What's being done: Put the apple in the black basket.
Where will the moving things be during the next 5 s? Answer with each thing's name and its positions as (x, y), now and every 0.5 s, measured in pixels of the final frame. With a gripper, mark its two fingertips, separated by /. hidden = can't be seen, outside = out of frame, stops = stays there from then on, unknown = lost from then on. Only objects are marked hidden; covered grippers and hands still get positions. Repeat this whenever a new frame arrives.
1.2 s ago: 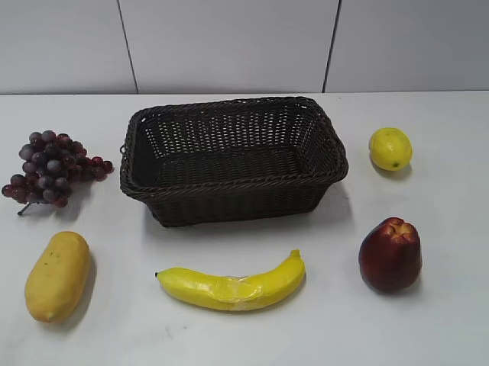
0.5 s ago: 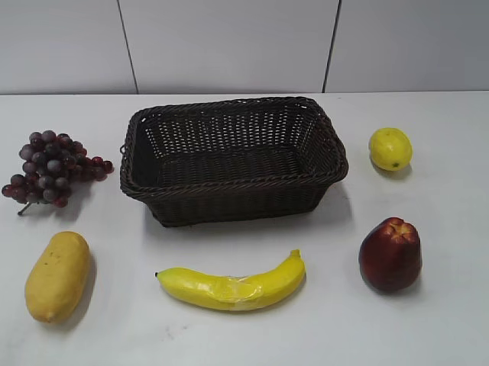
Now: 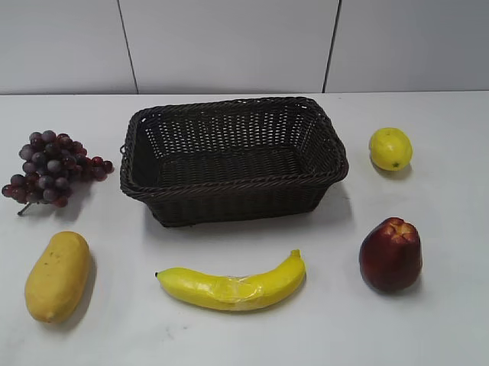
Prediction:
dark red apple: (390, 255) (390, 255) (390, 255) (364, 185) (322, 68) (295, 100) (268, 132) (246, 158) stops
robot's right gripper: outside (411, 223)/(455, 207) (378, 259)/(419, 243) (380, 201)/(421, 186) (297, 63)/(338, 51) (242, 141)/(274, 129) (234, 142)/(270, 129) (277, 54)/(319, 34) (438, 89)/outside outside outside

